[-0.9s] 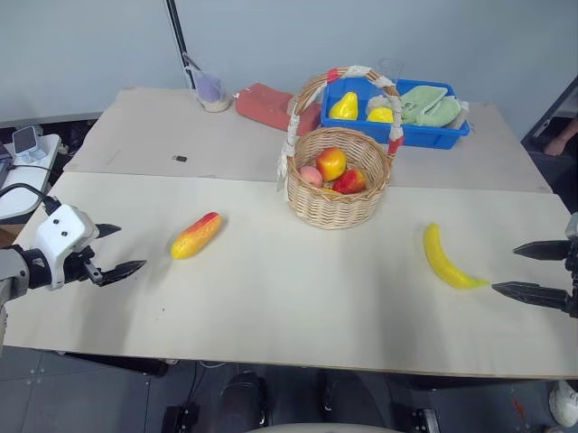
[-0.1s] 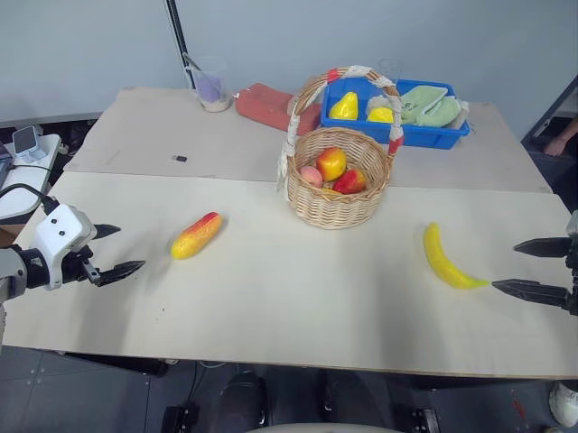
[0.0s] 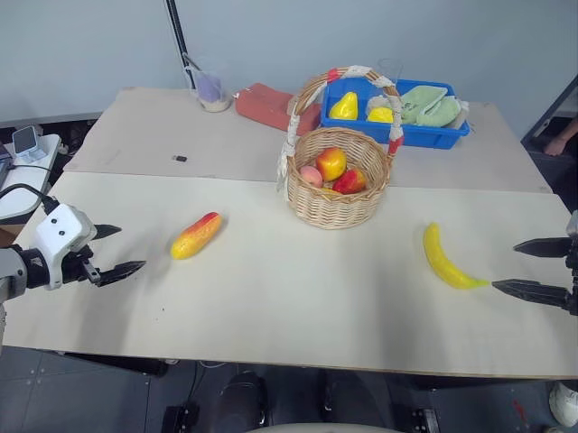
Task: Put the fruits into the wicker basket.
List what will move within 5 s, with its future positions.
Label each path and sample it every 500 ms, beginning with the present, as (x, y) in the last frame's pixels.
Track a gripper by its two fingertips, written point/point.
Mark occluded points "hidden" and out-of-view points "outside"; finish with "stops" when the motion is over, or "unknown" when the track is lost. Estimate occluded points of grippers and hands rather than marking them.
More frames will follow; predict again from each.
red-yellow elongated mango: (196, 235) (196, 235) (198, 235) (210, 231) (284, 187) (349, 168) (350, 179) stops
yellow banana: (446, 262) (446, 262) (446, 262) (446, 262) (446, 262) (446, 262) (446, 262) (446, 262) (401, 221) (346, 172) (334, 164)
left gripper: (122, 229)/(146, 262) (149, 223)/(172, 254) (185, 218)/(206, 245) (201, 221)/(217, 242) (274, 180)/(288, 201) (337, 139)/(353, 172) (331, 180)/(334, 227) (326, 222)/(318, 275) (299, 208)/(296, 260) (270, 183)/(277, 234) (268, 169)/(281, 220)
right gripper: (513, 248)/(491, 283) (481, 235)/(463, 275) (396, 214)/(389, 264) (390, 215)/(382, 264) (416, 205)/(399, 253) (438, 207)/(413, 252) (464, 235)/(434, 266) (459, 253)/(434, 270) (413, 225)/(393, 240) (359, 185)/(342, 199) (339, 153)/(322, 165)

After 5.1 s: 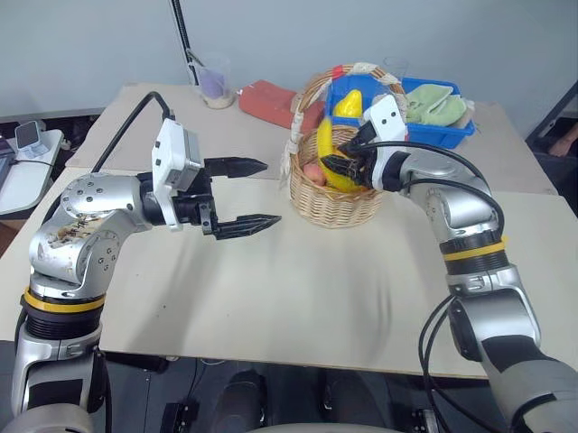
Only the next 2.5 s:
red-yellow elongated mango: (349, 181) (349, 181) (345, 179) (340, 177) (366, 178) (416, 180)
yellow banana: (333, 164) (336, 173) (334, 171) (332, 169) (358, 170) (410, 170)
wicker basket with handle: (340, 162) (340, 162) (338, 159) (336, 155) (365, 155) (421, 155)
left gripper: (268, 167)/(282, 217) (267, 162)/(282, 212) (269, 166)/(283, 214) (270, 167)/(284, 215) (273, 161)/(289, 209) (281, 152)/(299, 200)
right gripper: (337, 147)/(320, 160) (368, 172)/(340, 199) (384, 157)/(364, 176) (387, 140)/(377, 148) (419, 138)/(413, 142) (476, 144)/(471, 149)

